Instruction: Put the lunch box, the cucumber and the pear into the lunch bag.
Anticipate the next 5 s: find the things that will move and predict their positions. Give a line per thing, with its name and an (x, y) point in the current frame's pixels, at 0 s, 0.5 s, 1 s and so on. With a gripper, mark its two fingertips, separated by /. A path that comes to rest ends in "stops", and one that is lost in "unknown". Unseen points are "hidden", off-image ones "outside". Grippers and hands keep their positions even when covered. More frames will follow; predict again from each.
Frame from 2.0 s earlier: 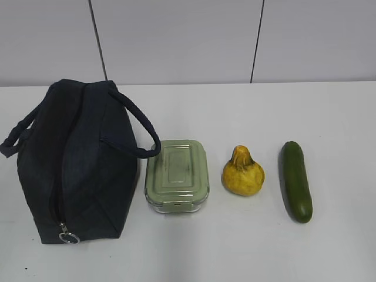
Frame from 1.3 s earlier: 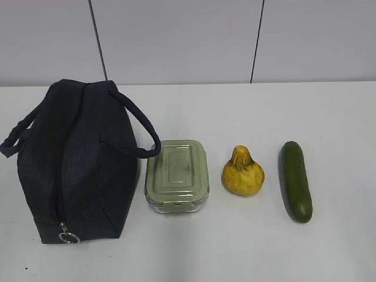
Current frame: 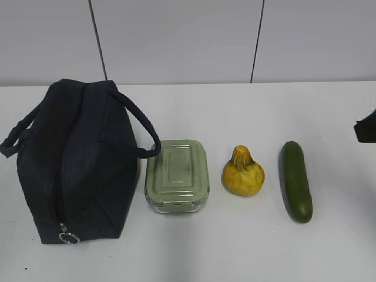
green cucumber: (297, 182) (297, 182) (297, 182) (302, 184) (281, 150) (253, 107) (208, 78) (136, 69) (87, 61) (88, 100) hidden
robot's left gripper: outside outside outside outside outside outside outside outside/(15, 168) (39, 177)/(44, 175) (47, 169)/(47, 169) (48, 166)/(48, 166)
robot's right gripper: (359, 135)/outside (304, 147)/(328, 143) (280, 163)/(306, 162) (280, 171)/(305, 170) (281, 159)/(300, 158) (250, 106)/(267, 108) (192, 46)/(203, 59) (110, 42)/(127, 55) (64, 28)/(86, 41) (79, 74)/(95, 87) (77, 84)/(98, 99)

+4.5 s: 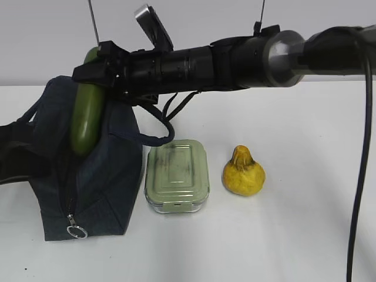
yellow pear: (243, 173) (243, 173) (243, 173) (243, 173) (243, 173) (243, 173) (243, 173) (235, 170) (183, 152) (130, 133) (82, 118)
robot's right gripper: (79, 75)/(95, 88) (77, 85)/(98, 99) (82, 95)/(107, 102) (141, 35)/(165, 38) (219, 103)/(245, 97) (229, 133)/(254, 125) (231, 165)/(253, 158) (235, 156)/(245, 152) (185, 88)/(195, 89) (92, 58)/(104, 65) (83, 96)/(104, 103)

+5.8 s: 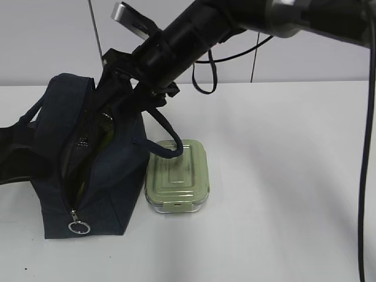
robot's left gripper: (49, 169)/(49, 169) (49, 169)/(49, 169) (49, 170)/(49, 170) (50, 170)/(50, 170) (51, 173)/(51, 173) (51, 173)/(51, 173) (51, 174)/(51, 174) (52, 176)/(52, 176) (54, 182)/(54, 182) (57, 177)/(57, 177) (56, 174)/(56, 174)
robot's right gripper: (98, 105)/(123, 111) (180, 73)/(205, 65) (225, 86)/(249, 73) (229, 102)/(249, 109) (222, 125)/(238, 132) stops

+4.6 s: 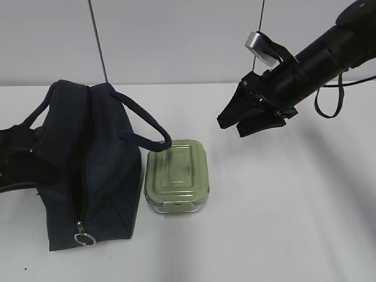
green-lidded lunch box: (177, 176) (177, 176) (177, 176) (177, 176) (177, 176) (175, 176) (174, 177) (174, 178) (186, 172) (195, 154) (176, 109)
robot's right gripper: (222, 123)/(238, 131) (220, 122)/(237, 130) (216, 116)/(232, 125) (212, 142)/(231, 153) (203, 158)/(220, 170) (186, 167)/(203, 175) (185, 164)/(200, 171) (186, 163)/(196, 169) (197, 160)/(207, 166) (205, 138)/(214, 144) (201, 96)/(210, 102)

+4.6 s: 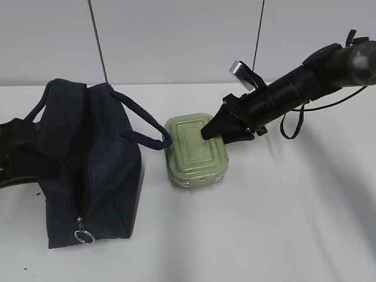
green-lidded lunch box: (196, 150) (171, 98) (146, 47) (81, 40) (104, 109) (115, 137) (93, 147) (87, 149) (85, 148) stops
robot's left gripper: (57, 169)/(57, 169) (57, 169)/(57, 169) (57, 169)/(57, 169) (56, 167)/(56, 167) (56, 165)/(56, 165) (56, 164)/(56, 164) (56, 164)/(56, 164) (55, 164)/(55, 164) (54, 162)/(54, 162) (52, 159)/(52, 159) (51, 158)/(51, 158)
robot's right gripper: (205, 135)/(214, 141) (199, 80)/(208, 86) outside/(191, 9) (103, 20)/(116, 35) (111, 88)/(127, 95) (123, 115)/(139, 119) (73, 115)/(100, 124) (71, 74)/(100, 89) (107, 70)/(137, 77) (103, 68)/(135, 72) (120, 111)/(145, 108)

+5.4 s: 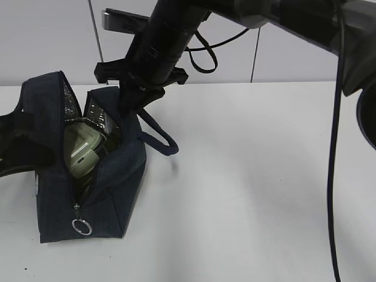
dark blue lunch bag: (84, 157) (89, 153) (144, 148) (186, 144) (197, 146) (200, 148) stops
green-lidded lunch box: (82, 149) (86, 148) (140, 143) (182, 138) (192, 137) stops
yellow pear: (85, 184) hidden hidden hidden (200, 176) (200, 179) (200, 182) stops
robot's left gripper: (51, 157)/(51, 157) (56, 147)/(56, 147) (72, 116)/(72, 116) (165, 129)/(165, 129) (178, 139)/(178, 139) (175, 143)/(178, 142) (164, 146)/(185, 140) (165, 152)/(184, 148) (164, 159)/(183, 157) (166, 157)/(183, 156) (175, 154)/(182, 152)
robot's right gripper: (124, 111)/(130, 111) (138, 109)/(139, 109) (194, 95)/(195, 95) (240, 92)/(240, 92) (240, 106)/(240, 106) (239, 107)/(240, 107) (213, 119)/(236, 108) (212, 92)/(241, 81) (257, 88)/(286, 76) (255, 197)/(276, 182) (234, 246)/(250, 228)

